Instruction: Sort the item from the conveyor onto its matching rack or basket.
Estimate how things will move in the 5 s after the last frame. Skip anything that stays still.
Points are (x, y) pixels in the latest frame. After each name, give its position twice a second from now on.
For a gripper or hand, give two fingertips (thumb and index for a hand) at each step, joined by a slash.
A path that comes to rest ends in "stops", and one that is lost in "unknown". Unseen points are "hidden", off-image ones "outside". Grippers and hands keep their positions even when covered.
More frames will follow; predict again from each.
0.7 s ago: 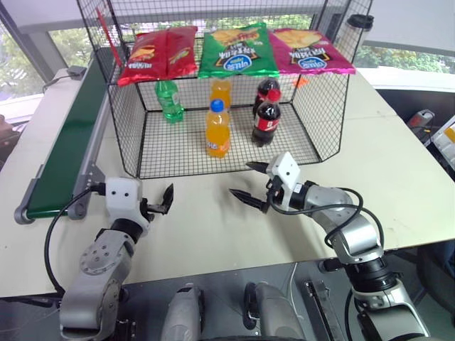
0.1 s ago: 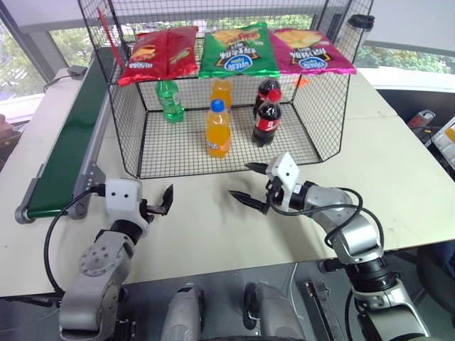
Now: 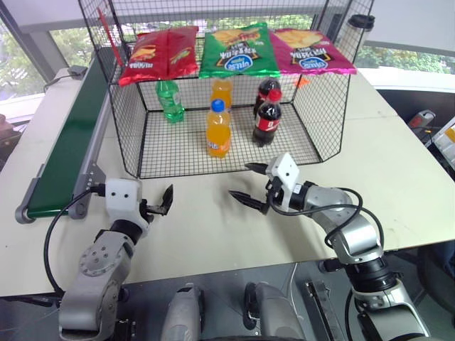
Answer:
green soda bottle with yellow cap: hidden hidden (4, 82) (83, 49) (82, 64) (72, 84) (58, 111) (45, 138) (31, 165) (36, 157) (89, 130)
left gripper: (172, 184)/(131, 185) (172, 184)/(131, 185) (172, 184)/(131, 185) (172, 184)/(131, 185) (166, 182)/(124, 184) (145, 178)/(102, 181) (115, 178)/(72, 181) (85, 178)/(42, 181) (65, 174)/(27, 178) (72, 161)/(38, 165) (121, 142)/(87, 145)
right gripper: (245, 164)/(228, 190) (243, 165)/(228, 191) (242, 166)/(227, 192) (242, 167)/(227, 193) (239, 166)/(225, 195) (232, 166)/(221, 201) (230, 168)/(220, 203) (227, 170)/(218, 206) (225, 171)/(217, 206) (229, 169)/(220, 203) (240, 170)/(229, 200)
human hand: outside outside (6, 80)/(20, 81) (66, 43)/(85, 48) (52, 45)/(72, 58) outside outside outside outside outside outside

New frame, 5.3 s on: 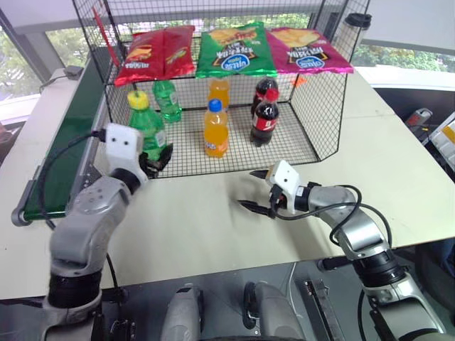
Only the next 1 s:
green soda bottle with yellow cap: (147, 130) (159, 135) (169, 139)
left gripper: (171, 144)/(141, 144) (181, 143)/(149, 143) (187, 141)/(154, 142)
right gripper: (249, 173)/(237, 201) (247, 171)/(234, 198) (245, 169)/(230, 195)

